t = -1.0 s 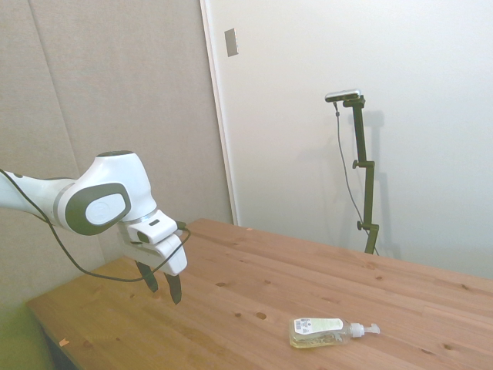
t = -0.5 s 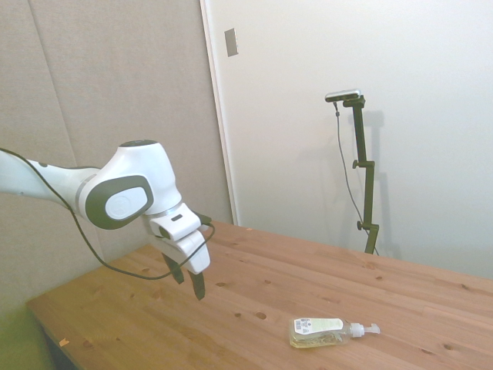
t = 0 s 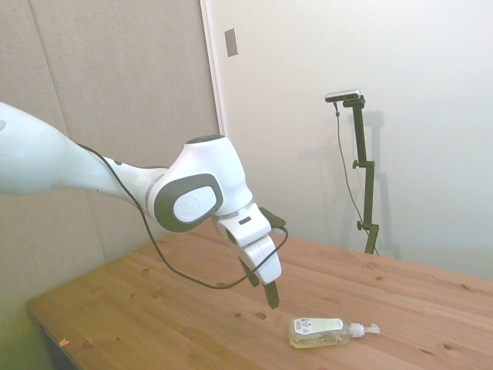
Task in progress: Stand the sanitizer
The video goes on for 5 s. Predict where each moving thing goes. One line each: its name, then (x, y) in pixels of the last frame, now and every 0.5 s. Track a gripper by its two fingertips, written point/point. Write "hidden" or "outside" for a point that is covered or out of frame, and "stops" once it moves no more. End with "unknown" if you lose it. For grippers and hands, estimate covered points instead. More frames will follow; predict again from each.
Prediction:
clear sanitizer pump bottle: (327, 332) (327, 332) (327, 332) (327, 332) (327, 332) (326, 335) (330, 314) (321, 285) (301, 271) (295, 271) (292, 271)
gripper: (275, 303)/(258, 283) (343, 316)/(326, 292) (364, 334)/(348, 308) (368, 344)/(352, 317) (369, 347)/(354, 321) (365, 339)/(357, 327) (361, 308)/(358, 303) (330, 252)/(327, 249) (302, 244)/(300, 241) (296, 246)/(294, 244) (295, 254)/(292, 248)

